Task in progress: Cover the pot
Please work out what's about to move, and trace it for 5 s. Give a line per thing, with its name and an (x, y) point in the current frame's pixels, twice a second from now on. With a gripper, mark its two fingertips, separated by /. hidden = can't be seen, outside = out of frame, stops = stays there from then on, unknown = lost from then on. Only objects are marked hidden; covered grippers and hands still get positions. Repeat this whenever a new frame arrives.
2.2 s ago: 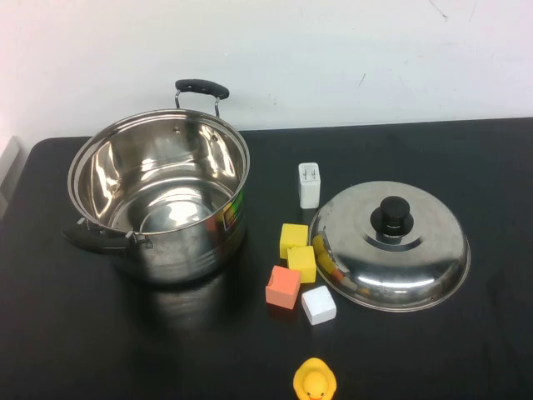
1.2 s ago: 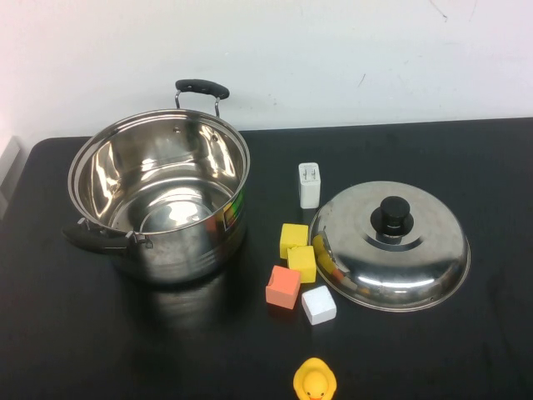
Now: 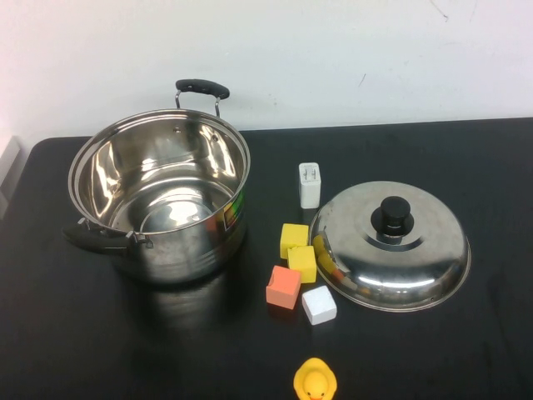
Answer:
steel pot lid with black knob: (390, 244) (390, 244) (390, 244) (390, 244) (390, 244) (390, 244) (390, 244) (391, 207) (393, 161) (266, 131) (208, 139)
robot's right gripper: outside outside outside (509, 143)/(527, 140) (438, 169)/(484, 162) (383, 185)/(421, 176) (368, 204)/(403, 196) (382, 215)/(405, 208) (377, 103)/(404, 97) (237, 76)/(263, 64) (175, 88)/(200, 78)

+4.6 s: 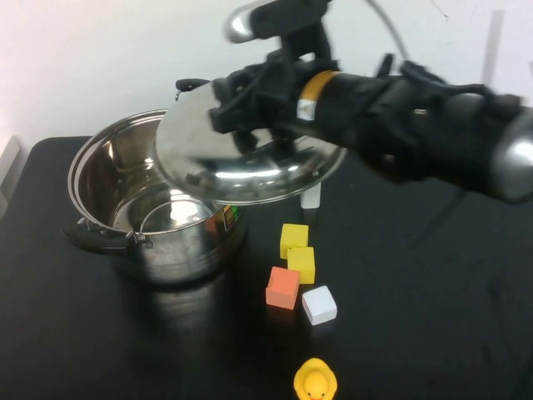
steel pot lid with black knob: (251, 138) (197, 139) (161, 157) (158, 165) stops
robot's right gripper: (221, 88)/(247, 77) (171, 93)/(196, 83) (140, 112)/(164, 101) (131, 122)/(154, 110) (129, 130)/(151, 116) (157, 82)/(195, 63) (273, 14)/(274, 14) (459, 158)/(459, 158) outside outside outside

